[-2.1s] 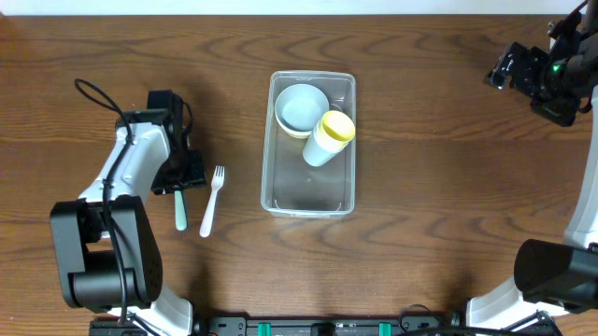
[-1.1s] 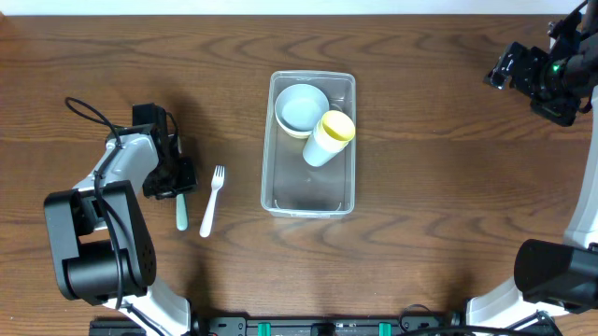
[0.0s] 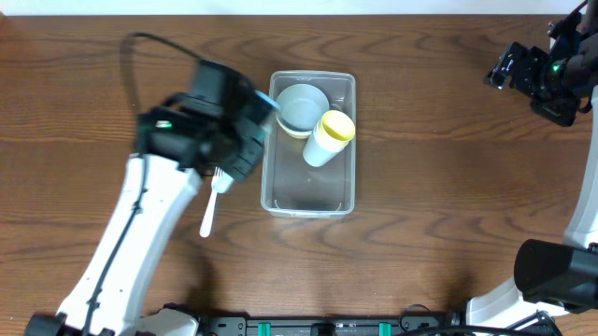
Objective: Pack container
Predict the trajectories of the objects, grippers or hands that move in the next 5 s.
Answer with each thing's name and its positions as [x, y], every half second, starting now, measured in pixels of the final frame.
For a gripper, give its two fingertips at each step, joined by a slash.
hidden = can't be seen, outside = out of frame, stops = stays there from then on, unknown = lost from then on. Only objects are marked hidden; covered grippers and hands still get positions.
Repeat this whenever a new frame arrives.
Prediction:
mint green plastic spoon: [241, 157] [292, 175] [306, 184] [308, 189] stops
white plastic fork: [212, 201] hidden hidden [212, 201] [212, 201] [211, 201] [210, 190] [222, 152] [301, 168] [307, 177] [307, 179]
robot's left gripper: [250, 148]/[251, 150] [298, 170]/[299, 172] [305, 158]/[307, 171] [235, 138]/[249, 148] [185, 192]/[207, 193] [193, 200]/[221, 201] [209, 198]/[210, 199] [222, 126]/[223, 127] [302, 163]/[303, 165] [314, 123]/[335, 165] [344, 109]/[345, 110]

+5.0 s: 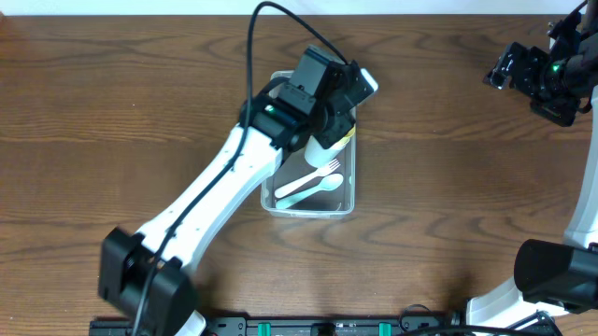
robot's left gripper: [344, 109]/[345, 110] [339, 111]/[339, 111] [320, 133]/[320, 134] [314, 121]/[315, 122] [305, 128]/[307, 129] [151, 132]/[215, 139] [92, 167]/[159, 156] stops
robot's right gripper: [487, 80]/[532, 107] [487, 80]/[532, 107] [487, 80]/[532, 107] [487, 80]/[532, 107] [487, 80]/[532, 107] [487, 80]/[532, 107] [487, 80]/[532, 107] [487, 80]/[532, 107] [492, 84]/[541, 109] [466, 84]/[536, 66] [446, 198]/[503, 185]

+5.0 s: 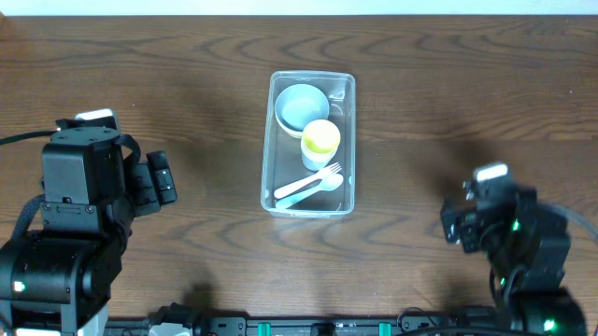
robot's left gripper: [92, 168]/[159, 156] [92, 168]/[159, 156] [92, 168]/[159, 156] [92, 168]/[160, 156] [78, 178]/[146, 161] [132, 204]/[189, 201] [166, 215]/[215, 218] [179, 215]/[225, 219] stops
robot's right gripper: [446, 198]/[503, 185] [432, 224]/[483, 217] stops

